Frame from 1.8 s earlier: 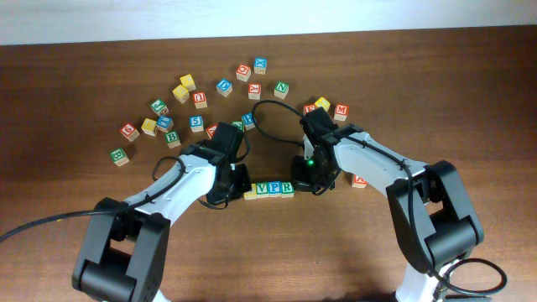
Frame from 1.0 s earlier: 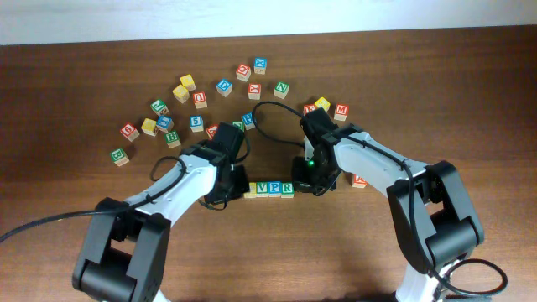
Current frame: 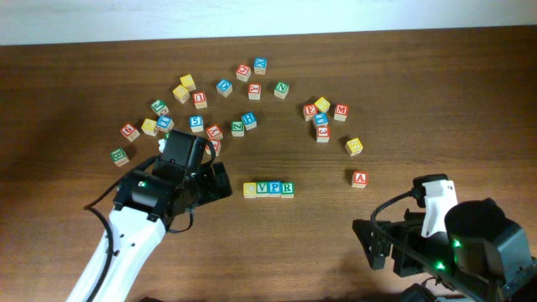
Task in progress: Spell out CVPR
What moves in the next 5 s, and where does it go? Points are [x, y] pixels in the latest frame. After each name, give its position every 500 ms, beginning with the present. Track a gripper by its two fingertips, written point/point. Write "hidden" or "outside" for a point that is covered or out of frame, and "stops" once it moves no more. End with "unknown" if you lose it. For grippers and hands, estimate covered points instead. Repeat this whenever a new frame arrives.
robot's left gripper: [182, 194]/[223, 181] [182, 194]/[223, 181] [182, 194]/[223, 181] [182, 194]/[223, 181] [182, 194]/[223, 181] [182, 194]/[223, 181] [182, 194]/[223, 181] [182, 194]/[223, 181] [178, 194]/[220, 180] [156, 180]/[200, 176] [162, 188]/[202, 194]
robot's right gripper: [355, 225]/[399, 219] [370, 210]/[415, 213] [402, 212]/[442, 228] [375, 193]/[414, 190] [366, 184]/[406, 174] [368, 185]/[408, 179] stops

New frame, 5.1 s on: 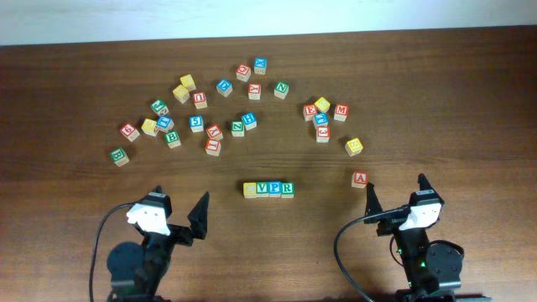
robot's left gripper: [161, 188]/[202, 194] [143, 191]/[187, 191] [138, 192]/[183, 191] stops

